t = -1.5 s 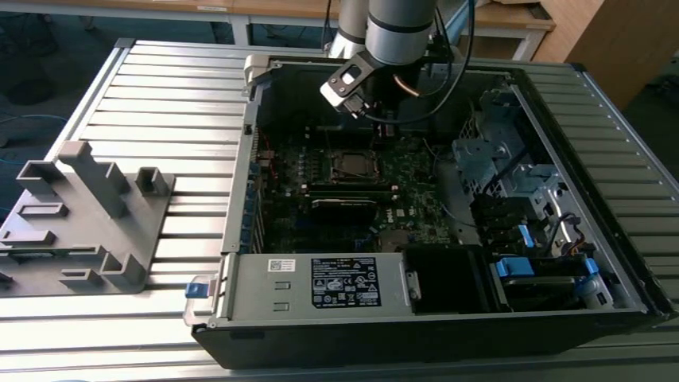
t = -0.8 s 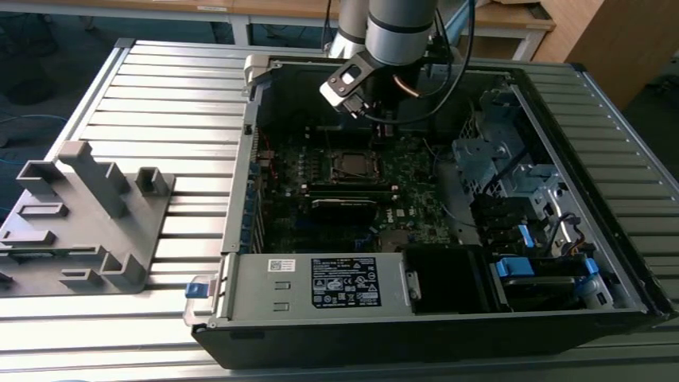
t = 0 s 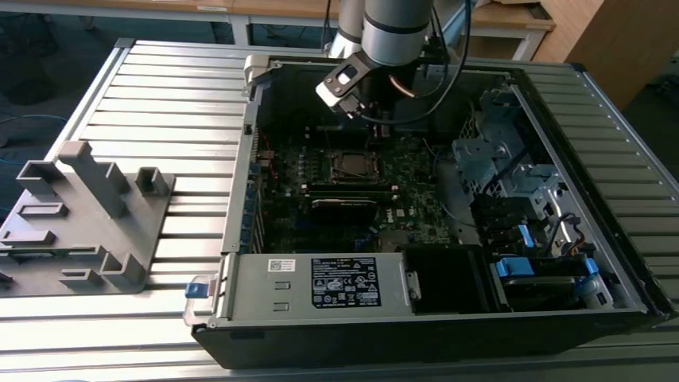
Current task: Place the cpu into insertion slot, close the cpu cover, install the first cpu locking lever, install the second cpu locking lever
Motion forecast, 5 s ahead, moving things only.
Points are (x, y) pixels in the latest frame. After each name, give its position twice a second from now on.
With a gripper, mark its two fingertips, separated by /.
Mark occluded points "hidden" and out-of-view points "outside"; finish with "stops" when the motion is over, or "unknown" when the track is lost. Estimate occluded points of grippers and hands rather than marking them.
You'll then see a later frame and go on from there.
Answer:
gripper: (376, 149)/(376, 149) (369, 150)/(369, 150) (368, 151)/(368, 150) (364, 151)/(364, 151) stops

